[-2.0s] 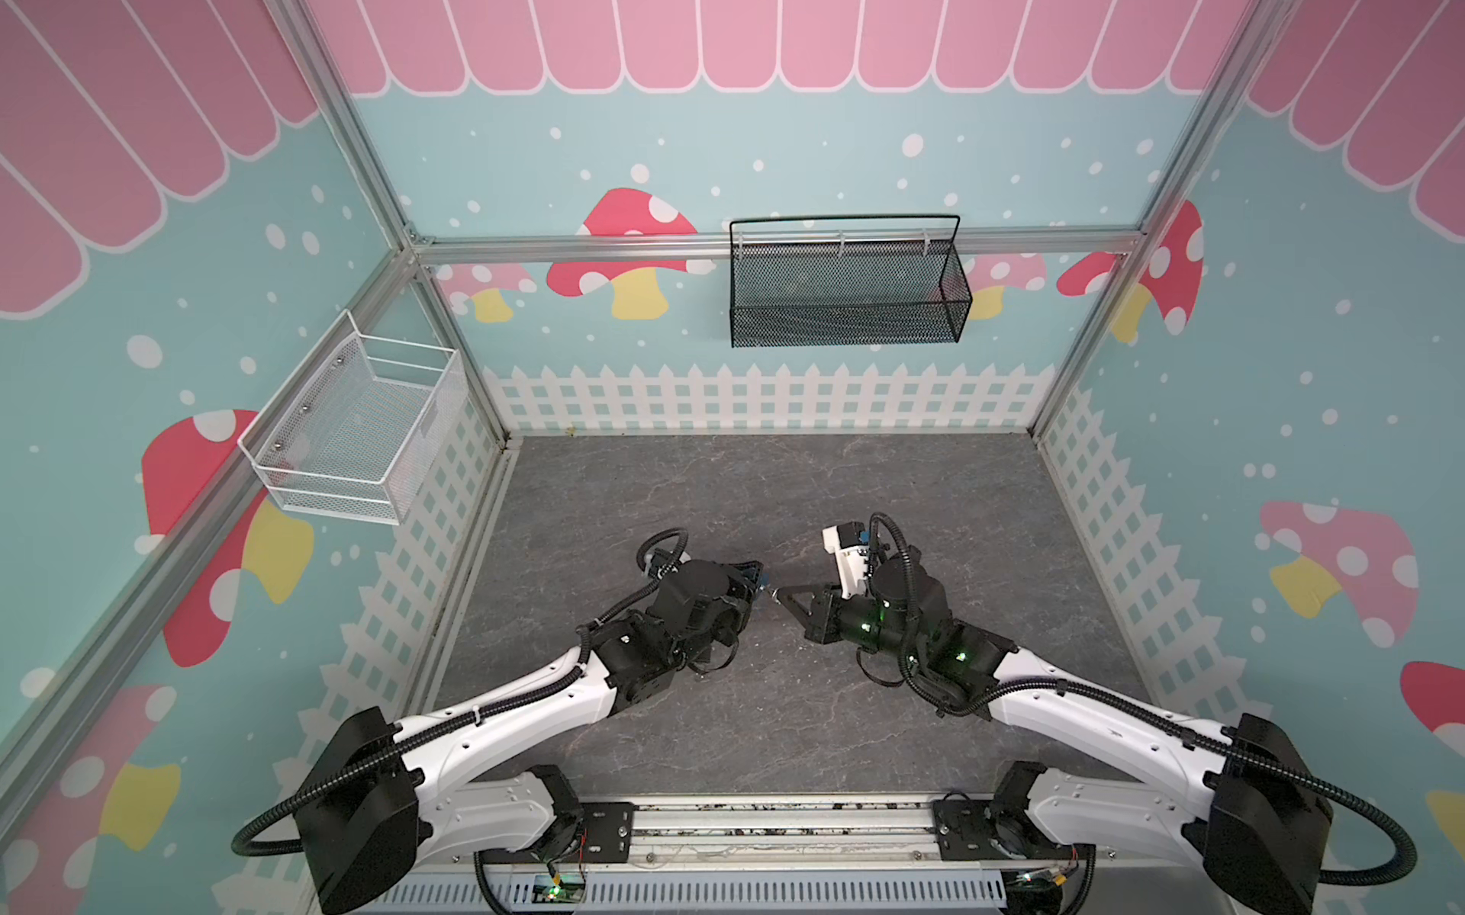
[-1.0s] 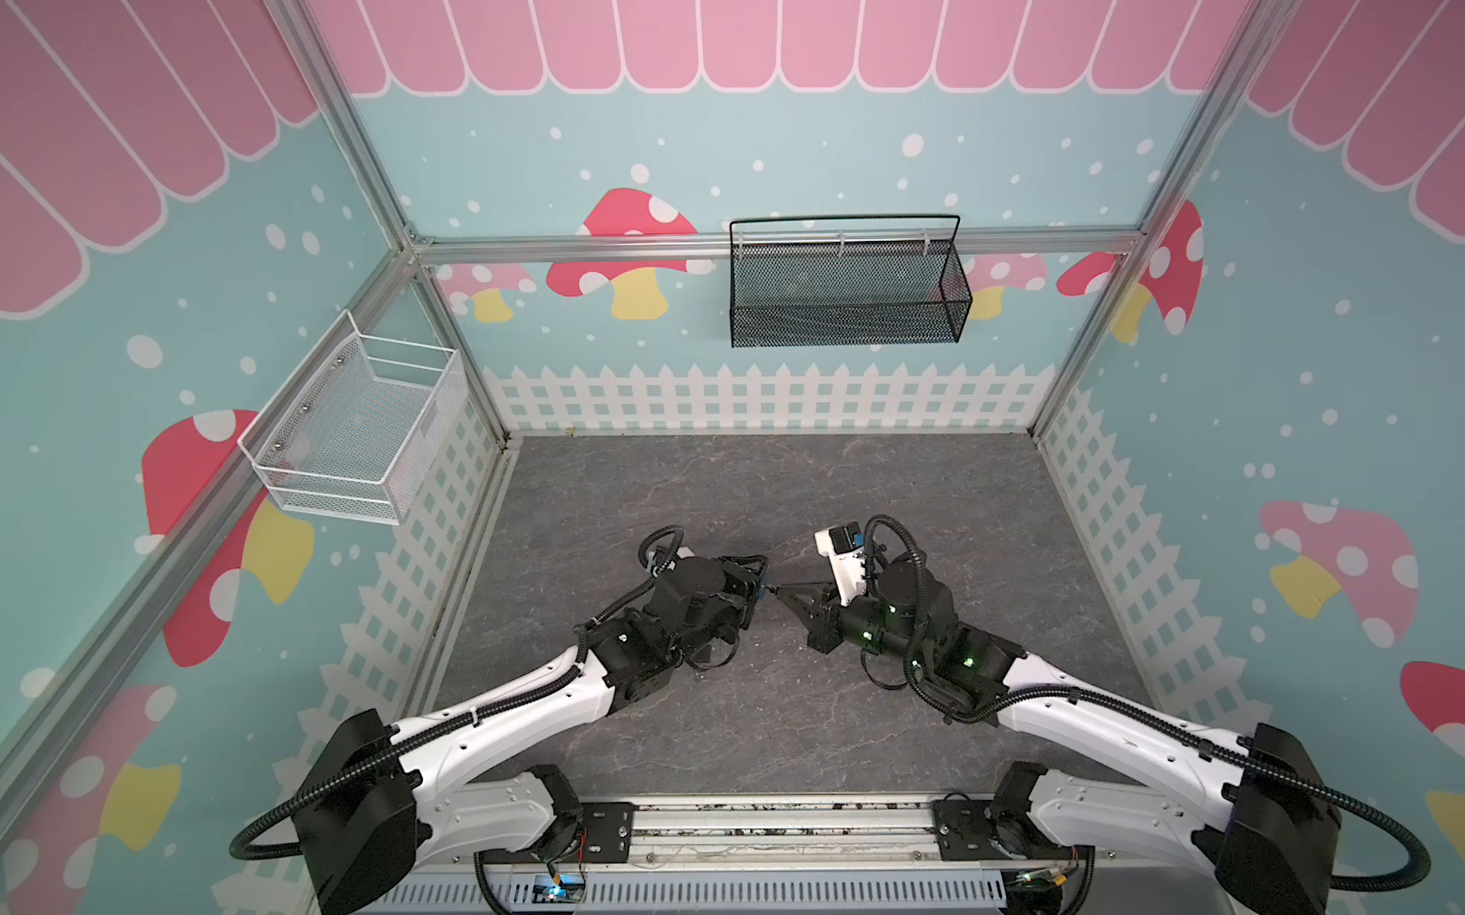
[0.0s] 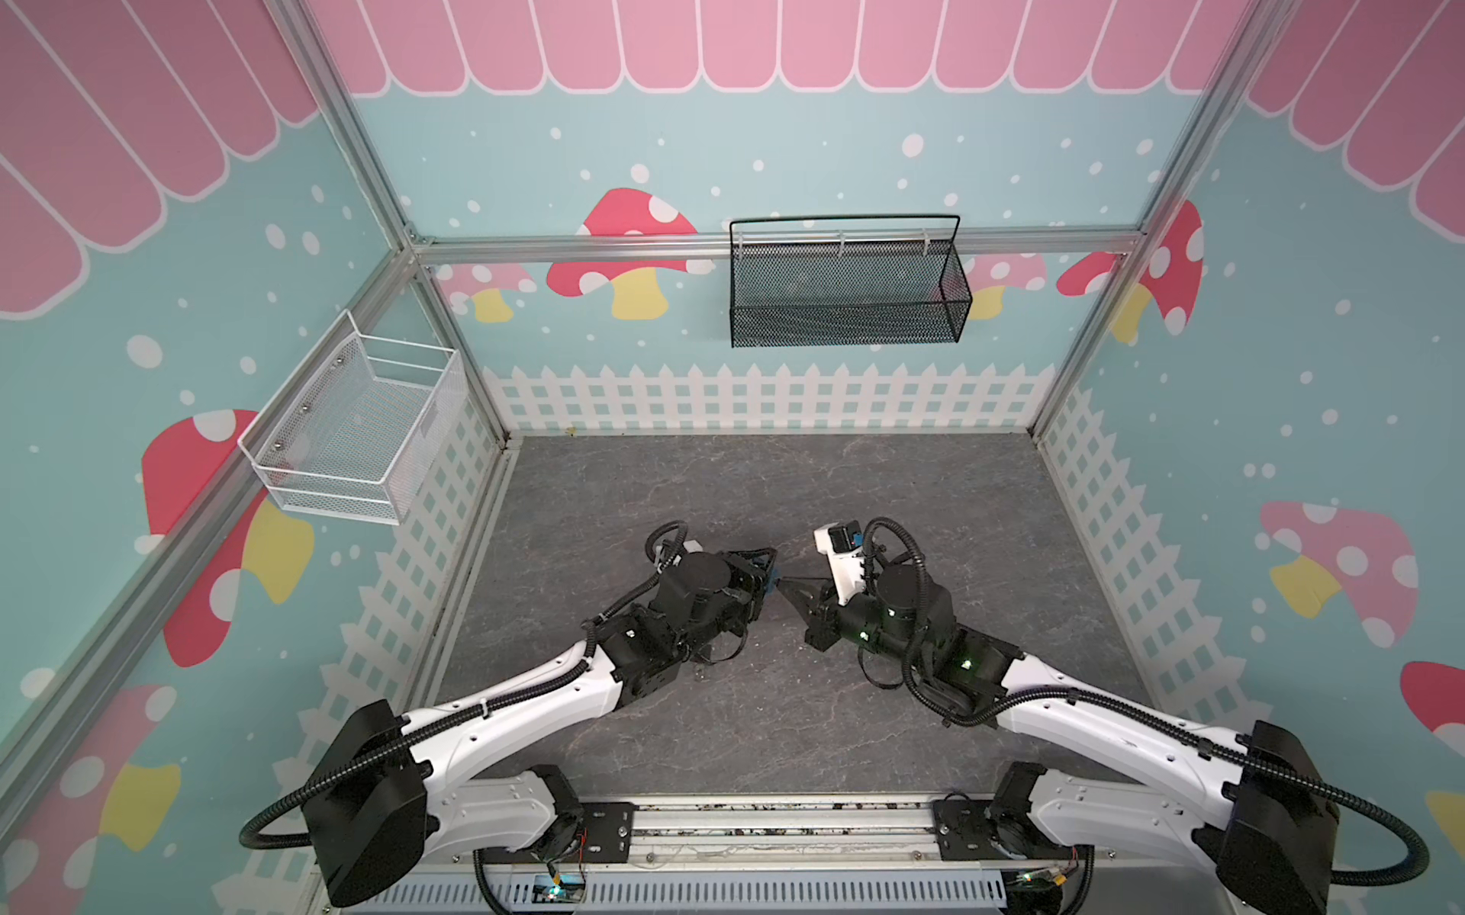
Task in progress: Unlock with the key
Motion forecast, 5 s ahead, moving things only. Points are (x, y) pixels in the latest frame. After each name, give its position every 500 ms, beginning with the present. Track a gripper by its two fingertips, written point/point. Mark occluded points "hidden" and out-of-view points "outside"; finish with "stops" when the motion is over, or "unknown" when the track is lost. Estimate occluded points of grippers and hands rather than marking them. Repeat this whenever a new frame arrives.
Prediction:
blue padlock: (762, 576) (760, 566) (764, 567) (765, 565) (763, 565) (740, 550) (725, 554) (736, 566) (757, 569) stops
robot's left gripper: (772, 573)/(776, 555) (770, 559)/(774, 542) (775, 562)/(778, 544) (775, 565)/(779, 548) (775, 563)/(778, 547) (751, 553)/(756, 538) (714, 533)/(730, 527) (748, 565)/(765, 574) (769, 563)/(785, 577) stops
robot's right gripper: (779, 585)/(780, 584) (777, 571)/(778, 571) (783, 576)/(784, 577) (786, 582)/(786, 583) (786, 583)/(787, 584) (785, 581)/(791, 586) (816, 565)/(842, 566) (793, 548)/(823, 532) (765, 550)/(798, 529) (762, 550)/(797, 529) (773, 542)/(813, 519)

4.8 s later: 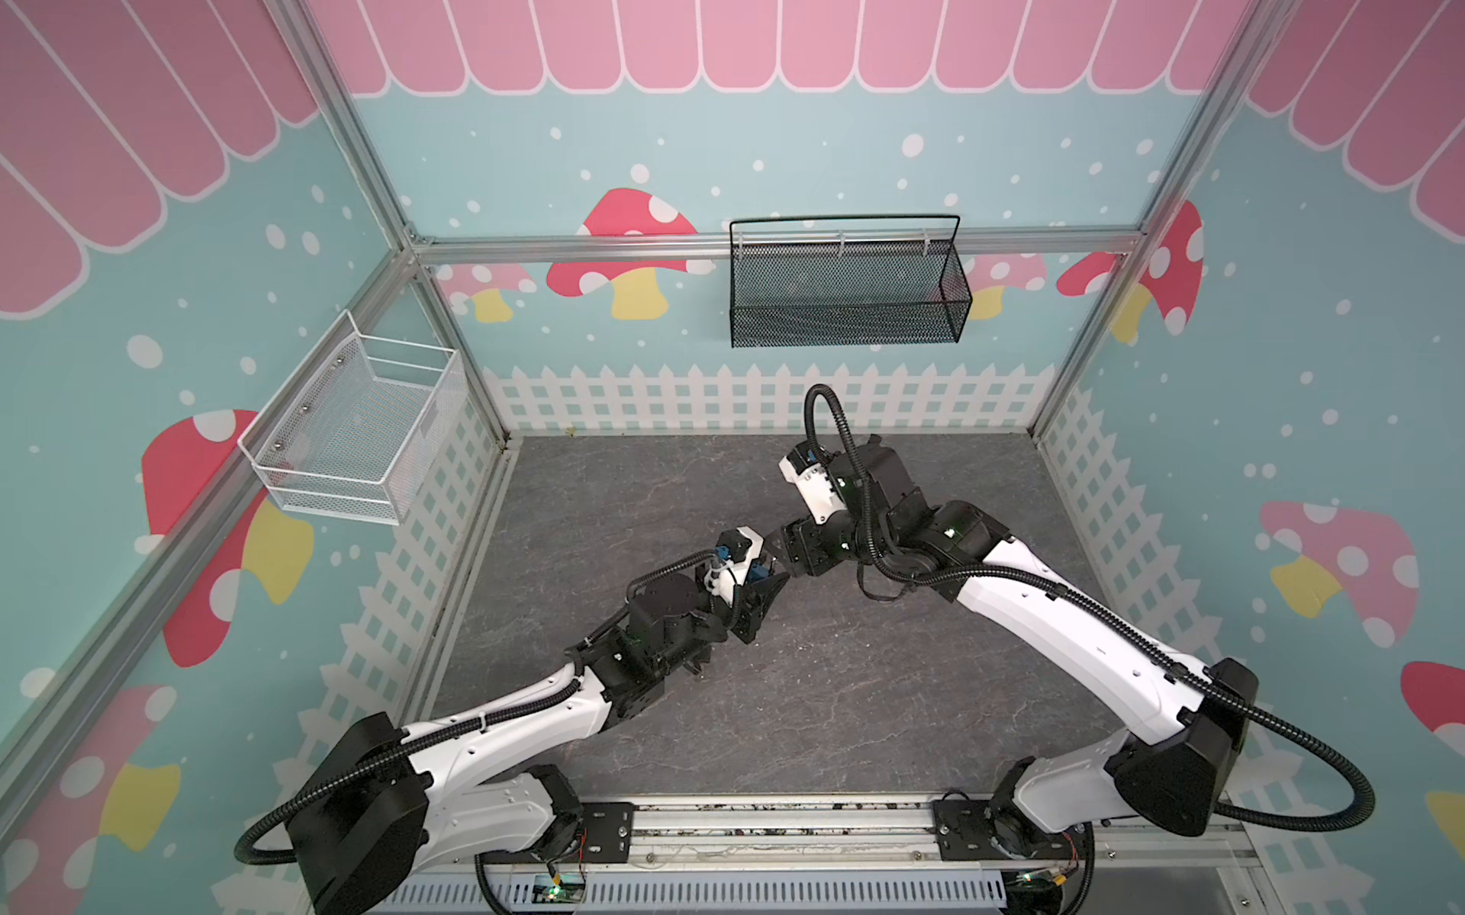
blue padlock: (765, 570) (765, 569) (765, 567) (765, 565) (764, 562) (773, 559) hidden hidden hidden (767, 618) (767, 618)
robot's left gripper: (769, 560)/(786, 573) (767, 560)/(784, 574) (769, 557)/(785, 572) (766, 555)/(783, 568) (764, 550)/(782, 563) (764, 550)/(782, 559) (762, 596)/(780, 600) (759, 612)/(777, 614) (759, 611)/(778, 612) (751, 600)/(777, 601) (554, 537)/(608, 510)
robot's right gripper: (767, 542)/(804, 522) (778, 542)/(817, 518) (801, 553)/(831, 527) (775, 572)/(792, 550) (769, 579)/(782, 559) (795, 557)/(821, 542) (845, 568)/(878, 566) (859, 568)/(890, 569) (860, 568)/(891, 569) (871, 557)/(904, 560) (959, 542)/(1014, 561)

